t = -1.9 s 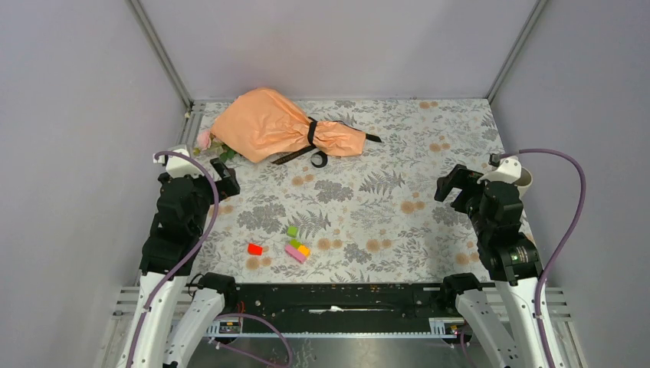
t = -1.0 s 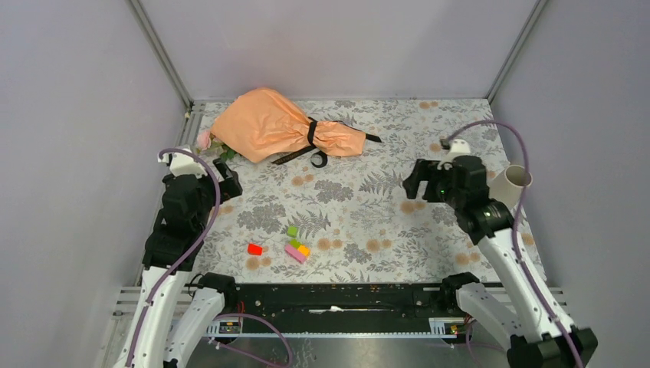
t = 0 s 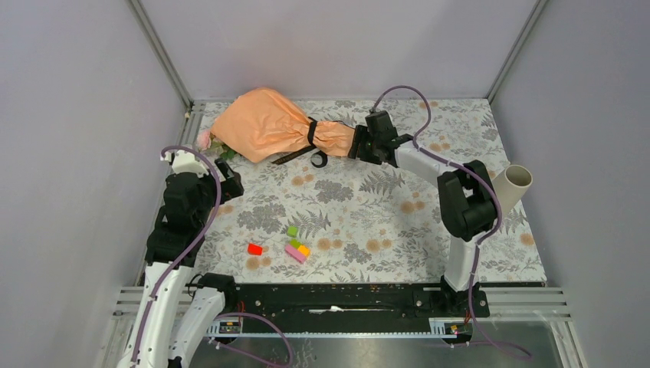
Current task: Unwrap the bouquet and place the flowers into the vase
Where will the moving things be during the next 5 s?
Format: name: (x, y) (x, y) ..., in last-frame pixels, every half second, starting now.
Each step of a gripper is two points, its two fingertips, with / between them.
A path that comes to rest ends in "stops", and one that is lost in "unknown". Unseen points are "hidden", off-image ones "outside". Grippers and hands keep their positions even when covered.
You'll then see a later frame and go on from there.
pink flower bouquet in orange paper: (276, 127) (276, 127) (275, 127) (279, 135) (286, 152) (287, 154) (288, 157) (288, 159) (288, 159) (288, 161) (283, 162)
black ribbon: (314, 145) (313, 145) (313, 145) (318, 151) (322, 170) (321, 173) (320, 176) (319, 178) (319, 178) (315, 187) (309, 200)
robot's left gripper: (207, 184)/(238, 174) (209, 184)/(240, 174) (213, 184)/(243, 175) (215, 184)/(244, 175) (215, 184)/(245, 175) (215, 184)/(245, 175) (211, 185)/(240, 175) (210, 185)/(240, 175) (210, 185)/(239, 174) (210, 184)/(240, 174) (221, 182)/(249, 173)
robot's right gripper: (350, 155)/(365, 158) (356, 155)/(367, 160) (355, 153)/(355, 153) (355, 170)/(355, 170) (355, 213)/(355, 213) (345, 202)/(369, 195) (313, 181)/(333, 164) (312, 184)/(330, 167) (313, 186)/(329, 169) (316, 184)/(319, 181) (309, 193)/(310, 193)

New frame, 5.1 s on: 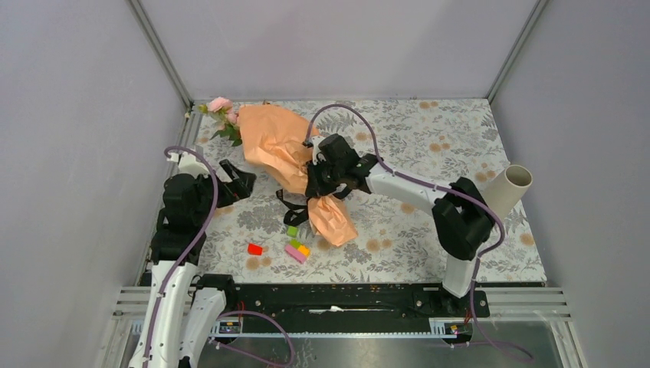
pink flower bouquet in orange paper: (281, 162) (268, 131) (257, 123) (255, 126) (255, 128) (257, 130) (264, 137) (274, 148) (283, 158) (303, 170) (315, 177)
black ribbon: (308, 202) (296, 203) (290, 209) (296, 216) (295, 219) (295, 219) (295, 218) (297, 216) (299, 213) (308, 214) (315, 215)
robot's left gripper: (229, 183)/(254, 174) (260, 184)/(271, 179) (290, 187)/(294, 189) (297, 181)/(301, 183) (302, 180)/(306, 183) (303, 183)/(304, 184) (305, 185)/(305, 185) (302, 182)/(303, 182) (299, 188)/(301, 188) (316, 193)/(318, 193) (321, 200)/(323, 199)
robot's right gripper: (308, 193)/(308, 193) (294, 185)/(294, 184) (291, 189)/(292, 189) (297, 197)/(297, 196) (297, 199)/(297, 198) (298, 202)/(298, 202) (303, 208)/(307, 200) (329, 209)/(343, 195) (351, 211)/(372, 197) (358, 213)/(380, 201) (360, 219)/(382, 207)

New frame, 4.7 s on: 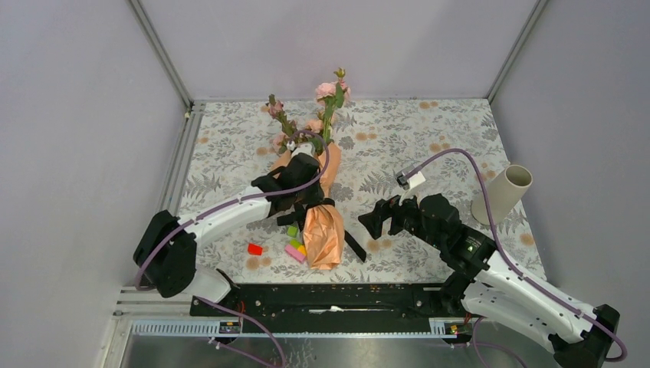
pink flower bouquet in orange paper: (314, 175) (316, 178) (319, 182) (322, 185) stops
robot's left gripper: (320, 194)/(322, 194) (322, 201)/(327, 201) (315, 190)/(341, 187) (287, 185)/(313, 184) (263, 177)/(288, 174) (261, 181)/(285, 178) (260, 181)/(285, 178) (255, 180)/(279, 175) stops
robot's right gripper: (359, 216)/(381, 204) (361, 220)/(383, 209) (365, 225)/(388, 214) (357, 230)/(377, 222) (344, 238)/(357, 236) (352, 240)/(353, 240) (360, 242)/(365, 242) (353, 215)/(368, 213) (325, 231)/(334, 228) (329, 238)/(336, 236) (320, 227)/(335, 220)

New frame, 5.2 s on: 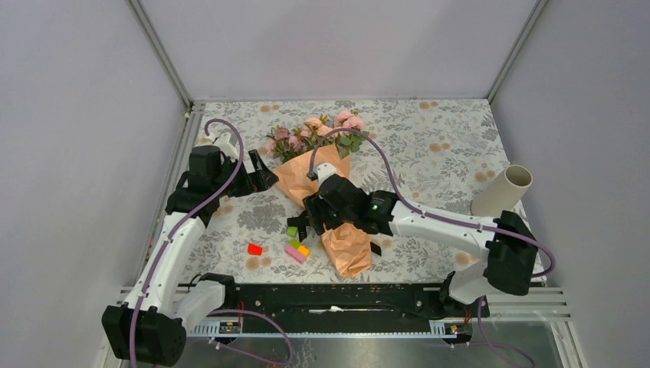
black ribbon: (320, 224) (320, 224) (320, 224) (319, 218) (317, 212) (324, 212) (332, 215) stops
robot's left gripper: (253, 183)/(277, 177) (251, 182)/(276, 176) (240, 182)/(266, 173) (240, 181)/(266, 173) (245, 180)/(269, 173) (271, 186)/(294, 185) (299, 209)/(321, 209) (303, 211)/(324, 210) (303, 217)/(322, 214) (305, 220)/(318, 218) (317, 220)/(317, 220)
robot's right gripper: (312, 223)/(329, 211) (312, 229)/(326, 211) (306, 221)/(315, 209) (312, 208)/(312, 208) (313, 206)/(313, 206) (328, 209)/(330, 209) (343, 208)/(355, 207) (352, 210)/(377, 204) (339, 212)/(361, 204) (337, 215)/(358, 213) (339, 213)/(353, 212)

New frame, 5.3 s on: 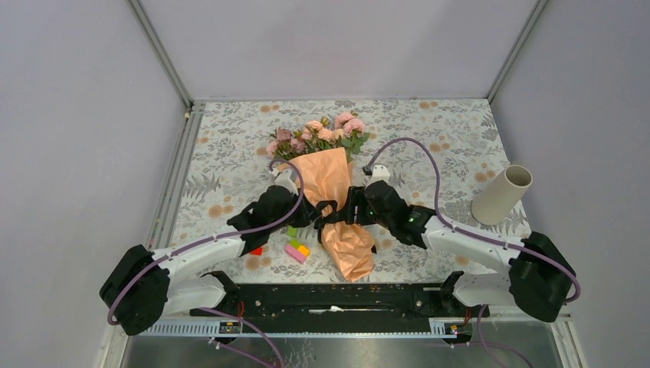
robot's left gripper: (321, 212)/(321, 212) (345, 191)/(346, 191) (327, 187)/(352, 192) (282, 206)/(308, 205) (238, 202)/(267, 198) (238, 202)/(267, 199) (266, 215)/(289, 209) (303, 224)/(323, 220) (322, 228)/(336, 226) (328, 225)/(337, 223) (336, 221)/(340, 220)
robot's right gripper: (342, 211)/(359, 209) (361, 214)/(387, 211) (366, 217)/(392, 213) (331, 225)/(351, 212) (311, 221)/(323, 210) (320, 222)/(327, 215) (333, 222)/(333, 222) (343, 216)/(343, 216) stops

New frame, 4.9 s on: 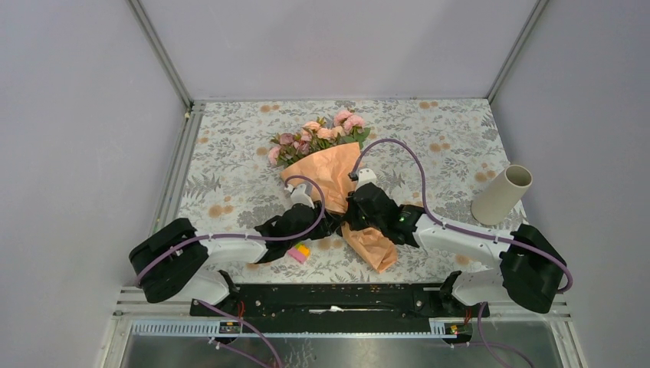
robot's left gripper: (333, 223)/(339, 222) (337, 215)/(338, 215) (329, 204)/(330, 204) (312, 210)/(330, 213) (310, 231)/(328, 231) (312, 236)/(327, 233) (315, 237)/(322, 236) (321, 218)/(322, 218) (302, 209)/(311, 211) (293, 235)/(315, 237) (305, 232)/(320, 232)
robot's right gripper: (346, 216)/(346, 216) (345, 214)/(345, 214) (342, 205)/(342, 205) (342, 205)/(342, 205) (342, 199)/(364, 194) (367, 209)/(392, 206) (367, 220)/(391, 219) (365, 220)/(382, 220) (365, 218)/(378, 217) (367, 218)/(381, 218) (366, 222)/(382, 222)

